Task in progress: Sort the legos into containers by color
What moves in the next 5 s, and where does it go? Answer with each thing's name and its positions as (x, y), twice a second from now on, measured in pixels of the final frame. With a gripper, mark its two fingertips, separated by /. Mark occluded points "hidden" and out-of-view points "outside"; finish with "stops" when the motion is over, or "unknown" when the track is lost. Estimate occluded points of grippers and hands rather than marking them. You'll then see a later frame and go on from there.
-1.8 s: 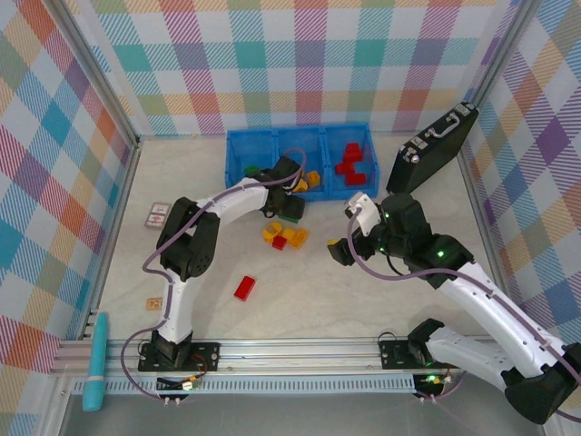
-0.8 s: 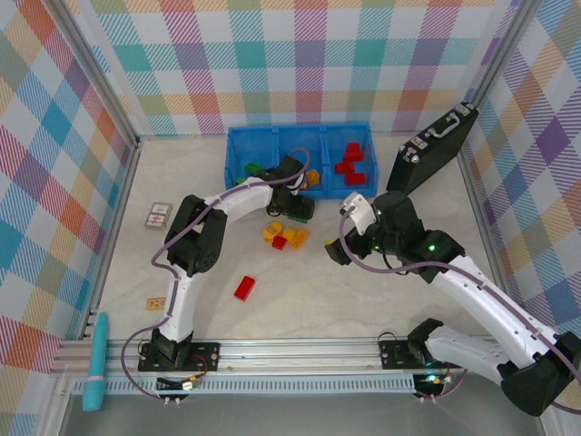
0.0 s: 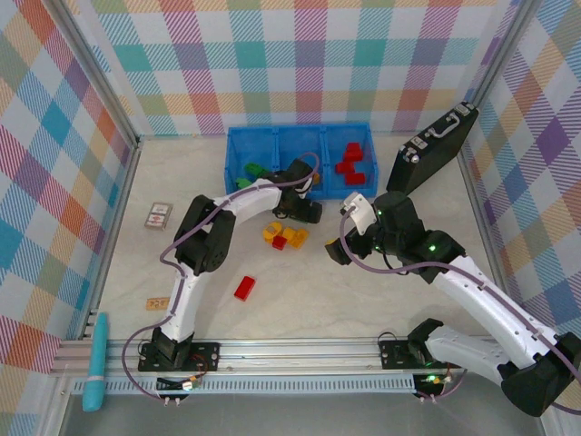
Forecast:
long green lego: hidden hidden (289, 221) hidden (264, 174) (265, 176) stops
robot's left gripper: (289, 211)/(314, 218) (292, 213)/(306, 217) (281, 195)/(297, 199) (248, 160)/(265, 160) (246, 160)/(263, 159) (245, 155)/(268, 154) (241, 153)/(267, 153) (210, 147)/(243, 149) (180, 190)/(217, 195) (193, 199)/(228, 207) (193, 197)/(227, 205)
robot's right gripper: (329, 242)/(353, 218) (329, 241)/(354, 217) (322, 261)/(344, 240) (300, 264)/(317, 240) (291, 259)/(304, 233) (293, 251)/(307, 226) (293, 245)/(307, 222) (293, 244)/(303, 229) (299, 238)/(310, 225) (292, 167)/(306, 156) (289, 178)/(307, 165)

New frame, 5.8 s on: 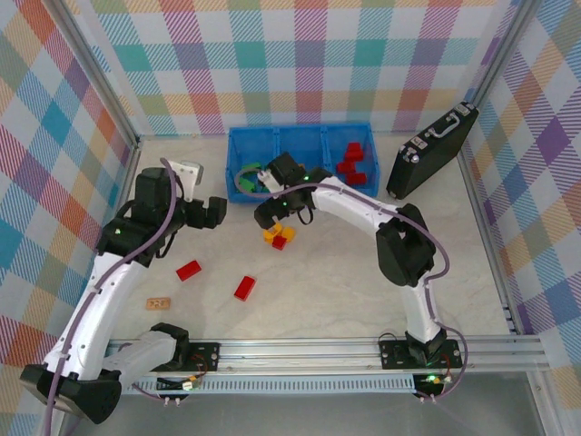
rounded yellow lego: (272, 232) hidden hidden hidden hidden hidden hidden (299, 178) (300, 175) stops
robot's right gripper: (264, 218)/(288, 201) (264, 235)/(286, 217) (263, 241)/(283, 222) (267, 239)/(281, 225) (274, 213)/(287, 199) (292, 177)/(305, 164) (290, 181)/(308, 163) (288, 168)/(316, 156) (286, 210)/(314, 216) (283, 224)/(308, 236) (287, 232)/(303, 240)

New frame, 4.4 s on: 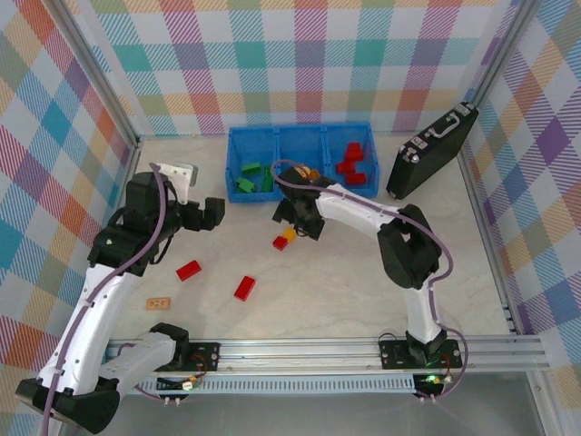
small square yellow lego: (289, 233) (291, 235) (297, 228) (300, 213) hidden hidden (297, 153) stops
robot's left gripper: (180, 193)/(217, 200) (178, 193)/(216, 200) (181, 194)/(218, 201) (188, 195)/(224, 202) (190, 195)/(225, 202) (189, 194)/(225, 201) (179, 192)/(217, 199) (175, 207)/(213, 215) (166, 202)/(206, 215) (147, 195)/(191, 211) (144, 202)/(188, 219)
robot's right gripper: (283, 221)/(308, 232) (286, 231)/(304, 240) (291, 232)/(300, 235) (298, 167)/(307, 167) (301, 153)/(314, 152) (294, 160)/(314, 157) (276, 221)/(300, 205) (270, 251)/(288, 228) (274, 250)/(283, 236) (279, 247)/(285, 237) (330, 168)/(340, 163)

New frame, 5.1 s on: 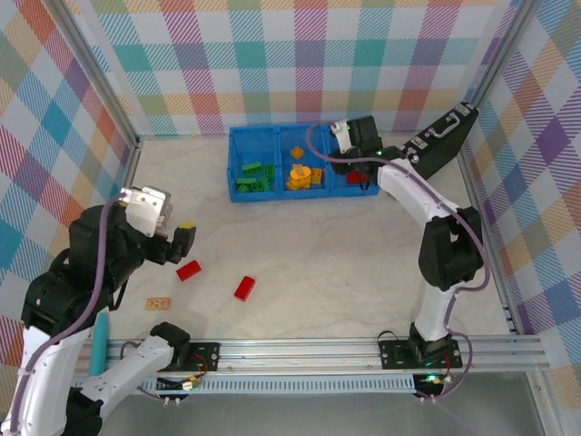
rectangular red lego: (244, 288) (244, 288) (244, 288) (246, 289) (248, 290) (251, 291) (283, 251) (318, 208) (344, 175) (333, 179) (333, 179)
robot's left gripper: (145, 206)/(188, 222) (153, 210)/(194, 227) (168, 190)/(208, 206) (152, 190)/(196, 204) (136, 210)/(181, 224) (123, 218)/(170, 233) (127, 230)/(173, 245) (162, 214)/(203, 231) (156, 202)/(199, 220) (103, 220)/(151, 241) (118, 209)/(167, 225)
robot's right gripper: (334, 160)/(344, 155) (337, 153)/(351, 149) (312, 179)/(333, 178) (251, 250)/(280, 256) (236, 281)/(265, 290) (247, 288)/(257, 291) (318, 225)/(327, 226) (334, 172)/(342, 171) (333, 158)/(341, 156) (323, 157)/(347, 143) (233, 231)/(224, 200)

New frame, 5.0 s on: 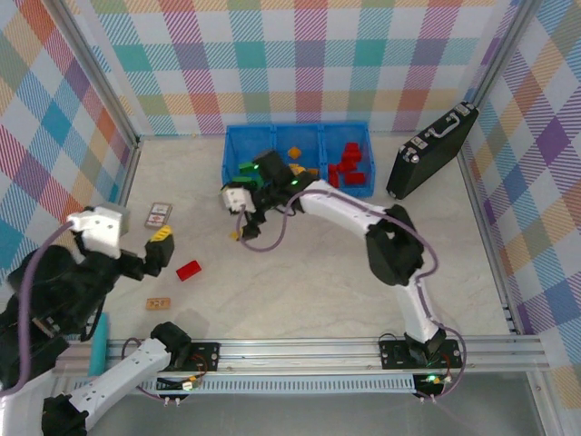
rectangular red lego: (189, 270) (189, 270) (189, 272) (189, 272) (200, 269) (291, 192) hidden hidden (346, 171) stops
robot's left gripper: (120, 209)/(168, 225) (153, 212)/(196, 230) (146, 215)/(188, 234) (144, 218)/(187, 237) (139, 219)/(183, 236) (155, 208)/(198, 218) (179, 201)/(219, 203) (174, 214)/(212, 209) (158, 222)/(192, 212) (178, 225)/(209, 220) (178, 220)/(209, 215)
robot's right gripper: (232, 233)/(223, 202) (197, 270)/(182, 241) (185, 284)/(174, 261) (189, 277)/(183, 262) (204, 271)/(200, 263) (290, 201)/(292, 193) (335, 162)/(341, 156) (339, 169)/(351, 157) (342, 167)/(367, 149) (373, 221)/(404, 213) (378, 215)/(408, 212)

